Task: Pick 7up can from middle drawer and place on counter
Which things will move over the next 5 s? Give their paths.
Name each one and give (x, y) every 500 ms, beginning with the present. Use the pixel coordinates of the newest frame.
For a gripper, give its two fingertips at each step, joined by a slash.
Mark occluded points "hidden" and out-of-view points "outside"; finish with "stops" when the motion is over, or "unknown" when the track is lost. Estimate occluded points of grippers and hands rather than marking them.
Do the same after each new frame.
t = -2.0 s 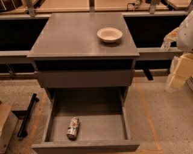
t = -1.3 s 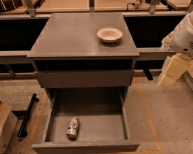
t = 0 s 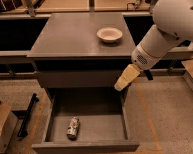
robot gripper: (117, 89)/(139, 57) (103, 97)/(126, 71) (89, 103)/(112, 82) (88, 102)/(113, 83) (85, 103)/(110, 86) (81, 104)/(106, 91) (77, 107)/(102, 97) (76, 109)/(102, 102) (75, 110)/(102, 105) (73, 111)/(100, 109) (70, 114)/(97, 113)

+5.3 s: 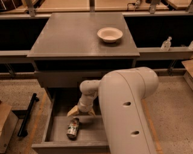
7up can: (73, 128) (73, 128) (74, 129) (74, 129) (77, 124) (80, 117) (87, 107) (92, 92) (94, 88) (93, 85) (92, 76)
robot gripper: (68, 115)/(95, 116) (65, 122)/(90, 122) (68, 125)/(88, 125) (70, 124)/(82, 125) (72, 119)/(84, 120) (75, 111)/(86, 112) (82, 100)/(90, 102) (86, 85)/(95, 85) (88, 80)/(96, 80) (88, 77)/(96, 78) (86, 68)/(95, 69)

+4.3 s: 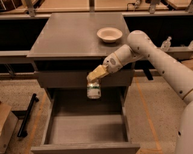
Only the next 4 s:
7up can: (94, 88) (93, 79) (92, 67) (91, 54) (90, 41) (90, 34) (89, 32) (88, 34) (89, 38)
robot gripper: (88, 80)/(96, 81) (87, 71)/(95, 72) (86, 59)/(94, 60) (85, 46)/(94, 46) (84, 33)/(93, 33) (84, 26)/(94, 27) (82, 25)/(93, 26) (79, 29)/(94, 28) (74, 35)/(99, 32)

